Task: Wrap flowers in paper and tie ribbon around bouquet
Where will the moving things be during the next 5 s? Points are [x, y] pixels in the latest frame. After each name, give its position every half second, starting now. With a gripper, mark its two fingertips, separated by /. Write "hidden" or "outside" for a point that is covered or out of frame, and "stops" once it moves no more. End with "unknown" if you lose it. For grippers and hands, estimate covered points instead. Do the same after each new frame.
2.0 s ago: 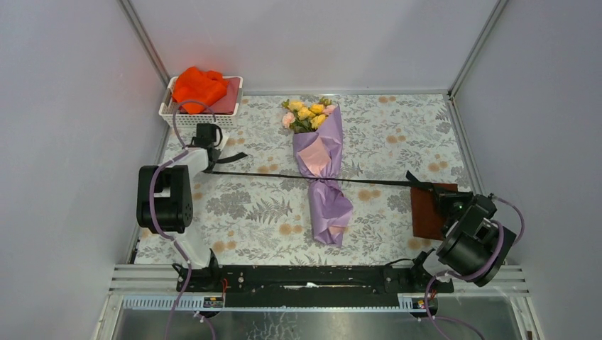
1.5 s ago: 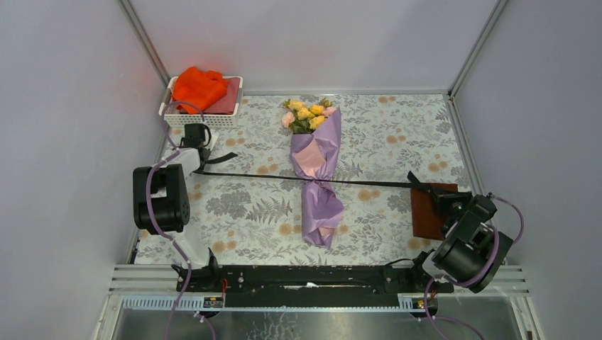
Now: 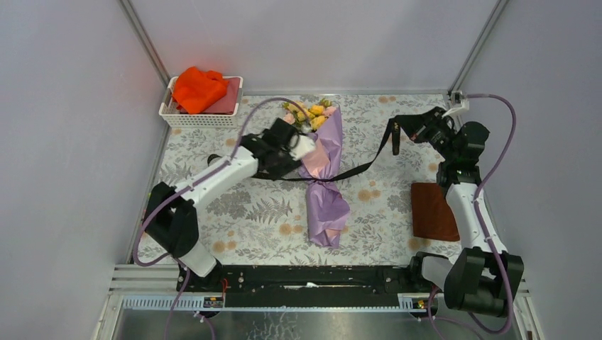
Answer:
flower bouquet in purple paper: [320, 171] [332, 166] [344, 159] [342, 166] [341, 166] [341, 166] [335, 168] [329, 169] stops
black ribbon: [325, 176] [318, 162] [318, 158] [307, 162] [307, 162] [307, 162] [304, 160] [301, 159] [297, 162] stops
robot's left gripper: [267, 154]/[277, 172] [336, 180]/[334, 204] [330, 197]/[324, 217] [310, 126]/[319, 149] [338, 127]/[346, 142] [341, 130]/[341, 130] [337, 128]/[337, 128] [349, 138]/[349, 138] [338, 141]/[338, 141] [338, 142]/[338, 142] [326, 138]/[336, 153]
robot's right gripper: [397, 115]/[397, 115] [369, 76]/[369, 76] [341, 70]/[341, 70] [330, 86]/[330, 86] [330, 89]/[330, 89] [333, 105]/[337, 104] [348, 175]/[356, 177] [336, 192]/[339, 192] [338, 171]/[346, 168] [325, 165]/[333, 160] [324, 156]/[324, 156]

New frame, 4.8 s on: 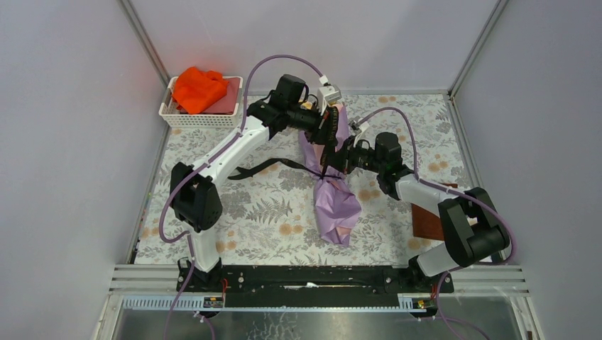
black ribbon: [297, 162] [301, 173] [301, 173] [301, 173] [301, 174] [303, 181] [302, 182] [306, 183] [319, 186] stops
robot's left gripper: [337, 142]/[337, 142] [268, 154]/[281, 173] [254, 154]/[264, 170] [267, 157]/[274, 168] [266, 166]/[266, 166] [243, 169]/[243, 169] [240, 170]/[240, 170] [288, 161]/[288, 161] [304, 164]/[304, 164] stops
robot's right gripper: [323, 159]/[323, 159] [325, 154]/[325, 154] [325, 155]/[325, 155] [326, 156]/[326, 156] [334, 157]/[334, 157] [361, 184]/[361, 184] [360, 185]/[361, 185] [364, 156]/[373, 160] [350, 183]/[367, 186] [342, 201]/[355, 203] [347, 221]/[352, 223]

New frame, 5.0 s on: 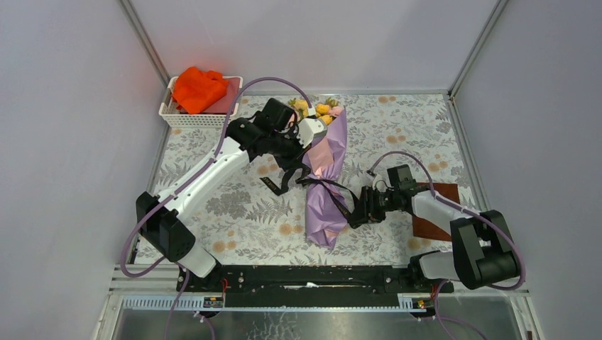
black ribbon: [317, 188] [317, 186] [329, 181] [330, 184] [325, 185] [324, 186] [321, 189] [319, 191] [319, 191] [319, 191] [324, 189]
robot's left gripper: [301, 167]/[301, 167] [301, 166]/[301, 166] [297, 162]/[297, 162] [297, 163]/[297, 163] [302, 161]/[302, 161] [302, 161]/[302, 161] [279, 177]/[289, 189] [284, 182]/[296, 195] [296, 184]/[310, 199] [310, 179]/[316, 185] [317, 178]/[317, 178]
robot's right gripper: [347, 221]/[352, 223] [355, 209]/[355, 209] [383, 159]/[383, 159] [375, 162]/[392, 166] [299, 187]/[306, 174] [302, 172]/[308, 165] [310, 172]/[310, 172] [312, 178]/[312, 178] [312, 177]/[312, 177] [311, 175]/[311, 175] [317, 172]/[328, 172]

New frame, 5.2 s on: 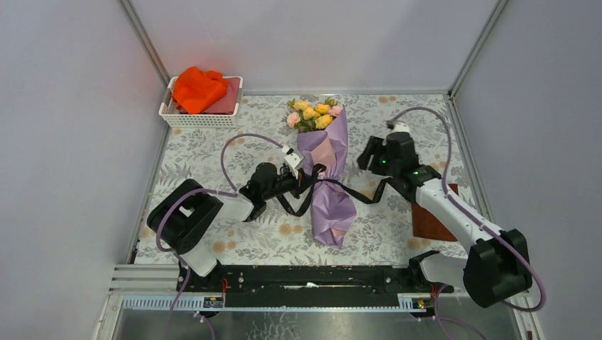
black ribbon: [328, 188] [330, 189] [334, 186] [312, 184] [307, 188] [305, 189] [304, 190] [304, 191] [304, 191] [305, 191] [310, 192]
robot's left gripper: [316, 180]/[316, 180] [316, 186]/[316, 186] [317, 185]/[317, 185] [317, 193]/[317, 193] [315, 194]/[315, 194] [315, 194]/[315, 194] [312, 184]/[318, 201] [295, 182]/[289, 201] [290, 189]/[288, 195] [289, 190]/[289, 190] [320, 206]/[320, 206]
robot's right gripper: [357, 159]/[373, 163] [371, 183]/[387, 189] [371, 167]/[371, 167] [289, 145]/[289, 145] [304, 161]/[315, 150] [319, 206]/[320, 186] [317, 193]/[317, 193] [319, 194]/[319, 194] [320, 193]/[320, 193] [321, 182]/[321, 182] [321, 172]/[321, 172]

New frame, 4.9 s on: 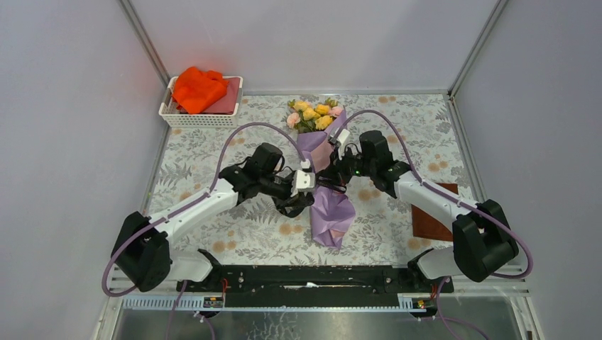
flower bouquet in purple paper: [325, 171] [325, 171] [325, 171] [325, 171] [325, 171] [325, 171] [325, 171] [325, 171] [327, 175] [332, 184] [332, 184]
black ribbon: [309, 191] [317, 199] [323, 201] [325, 203] [324, 203] [324, 203] [324, 203] [322, 203] [323, 202] [323, 200] [319, 199]
robot's left gripper: [309, 207]/[309, 207] [357, 221]/[357, 221] [353, 212]/[353, 217] [311, 176]/[316, 195] [299, 176]/[309, 196] [311, 184]/[313, 187] [310, 184]/[310, 184] [306, 181]/[306, 181] [309, 180]/[309, 180] [316, 179]/[316, 179] [316, 181]/[316, 181]
robot's right gripper: [321, 173]/[321, 173] [325, 171]/[325, 171] [329, 169]/[329, 169] [321, 179]/[321, 179] [307, 183]/[307, 183] [303, 181]/[303, 181] [316, 166]/[321, 163] [315, 182]/[318, 180] [321, 178]/[321, 178] [325, 192]/[329, 189] [326, 182]/[326, 182]

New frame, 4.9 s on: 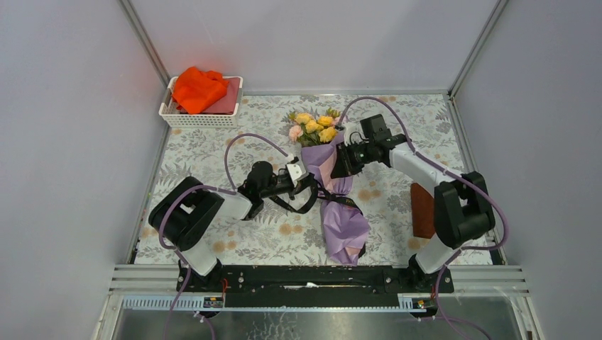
robot's right gripper: [330, 176]/[331, 176] [317, 196]/[318, 195] [318, 199]/[320, 198] [318, 199]/[323, 196] [321, 198]/[321, 198] [327, 181]/[327, 181] [328, 185]/[331, 183] [327, 189]/[329, 188] [319, 198]/[322, 196] [314, 198]/[319, 194] [312, 196]/[317, 193]

